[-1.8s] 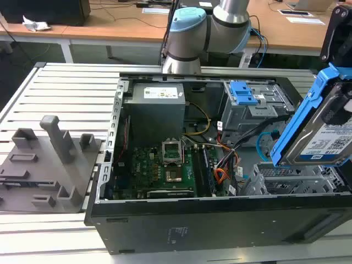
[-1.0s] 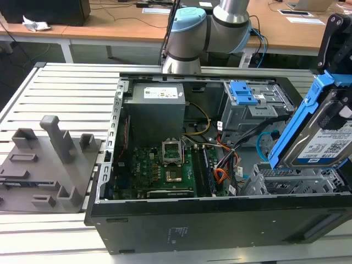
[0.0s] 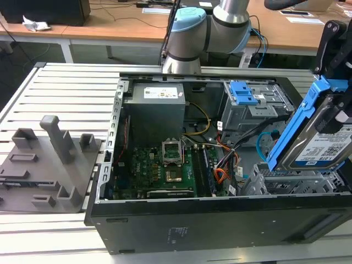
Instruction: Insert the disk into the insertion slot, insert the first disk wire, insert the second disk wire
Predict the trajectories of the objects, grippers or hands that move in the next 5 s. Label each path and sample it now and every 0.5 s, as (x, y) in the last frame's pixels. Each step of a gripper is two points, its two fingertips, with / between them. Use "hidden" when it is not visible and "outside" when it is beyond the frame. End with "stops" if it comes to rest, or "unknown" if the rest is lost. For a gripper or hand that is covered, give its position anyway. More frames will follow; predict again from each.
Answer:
hard disk in blue caddy: (325, 129) (321, 132) (319, 133) (317, 133) (314, 136) (312, 138) (311, 139) (309, 142) (306, 145) (302, 148) (300, 151)
gripper: (313, 113)/(324, 128) (310, 117)/(320, 132) (307, 114)/(317, 129) (305, 117)/(313, 131) (302, 120)/(311, 134) (300, 123)/(308, 137) (298, 124)/(306, 138) (296, 127)/(303, 141) (294, 130)/(301, 144) (291, 135)/(298, 148) (289, 137)/(296, 150)

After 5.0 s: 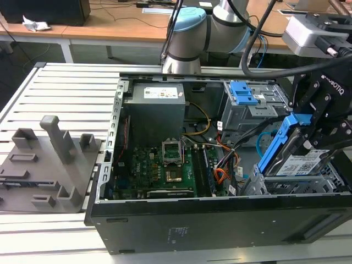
hard disk in blue caddy: (300, 151) (296, 156) (284, 173) (280, 179) stops
gripper: (289, 137)/(296, 150) (287, 140)/(294, 153) (287, 140)/(294, 154) (286, 138)/(295, 155) (288, 143)/(292, 151) (290, 147)/(290, 147) (292, 147)/(292, 147) (297, 150)/(297, 150) (293, 156)/(294, 156) (295, 158)/(295, 159) (295, 158)/(295, 159)

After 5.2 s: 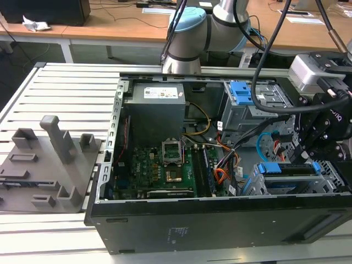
gripper: (295, 158)/(295, 159) (295, 158)/(295, 159) (301, 158)/(301, 158) (304, 155)/(304, 156) (304, 155)/(304, 156) (301, 151)/(306, 160) (299, 146)/(306, 159) (292, 134)/(298, 146) (286, 127)/(292, 138) (283, 131)/(288, 141) (282, 131)/(288, 142)

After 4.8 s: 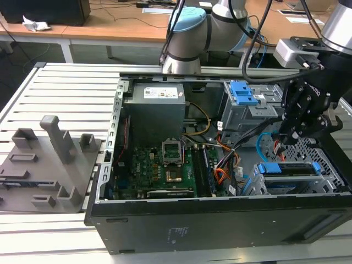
multicoloured disk power wire with black connector: (281, 145) (281, 146) (281, 146) (281, 146) (282, 148) (283, 150) (285, 151) (286, 153) (288, 155) (290, 157) (291, 158)
gripper: (282, 131)/(288, 142) (283, 133)/(287, 140) (284, 135)/(286, 138) (284, 135)/(286, 138) (286, 139)/(288, 142) (289, 143)/(290, 146) (290, 146)/(292, 149) (292, 150)/(294, 153) (295, 155)/(296, 158) (297, 156)/(299, 159) (299, 157)/(301, 160)

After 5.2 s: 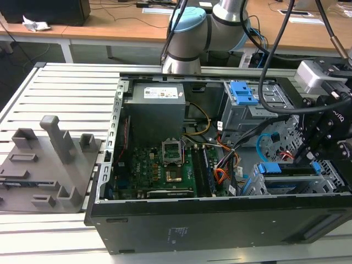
gripper: (299, 157)/(301, 160) (300, 157)/(302, 160) (300, 159)/(302, 162) (300, 160)/(302, 163) (299, 159)/(302, 164) (302, 155)/(305, 162) (309, 145)/(314, 152) (311, 143)/(316, 150) (311, 143)/(316, 149) (314, 146)/(314, 146) (314, 146)/(314, 146)

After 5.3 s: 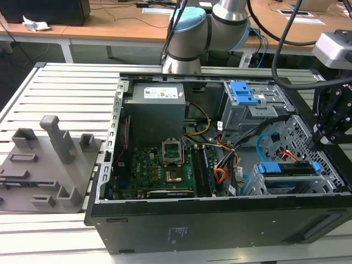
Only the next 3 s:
gripper: (313, 146)/(313, 146) (307, 146)/(307, 146) (300, 146)/(301, 146) (294, 146)/(294, 146) (291, 146)/(291, 146) stops

